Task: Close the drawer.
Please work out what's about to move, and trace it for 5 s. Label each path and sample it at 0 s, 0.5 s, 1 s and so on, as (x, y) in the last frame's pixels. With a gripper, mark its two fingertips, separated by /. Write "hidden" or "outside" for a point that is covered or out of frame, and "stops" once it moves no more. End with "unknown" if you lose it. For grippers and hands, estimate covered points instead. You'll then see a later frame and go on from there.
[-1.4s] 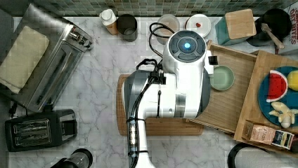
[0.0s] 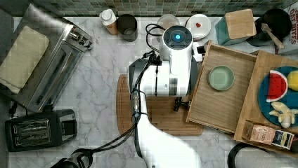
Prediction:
wooden drawer with black handle: (221, 87) (221, 87) (221, 87) (221, 87) (221, 87) (223, 88) (237, 92) (252, 96) (266, 100) stops
small green bowl: (221, 78) (221, 78) (221, 78) (221, 78) (221, 78) (224, 79) (238, 82) hidden hidden hidden hidden
gripper: (173, 72)/(169, 70) (169, 70)/(165, 68) (172, 66)/(168, 64) (173, 68)/(170, 67) (177, 71)/(173, 70) (186, 74)/(182, 74) (199, 78)/(195, 77) (220, 84)/(216, 84) (232, 87)/(228, 86) stops

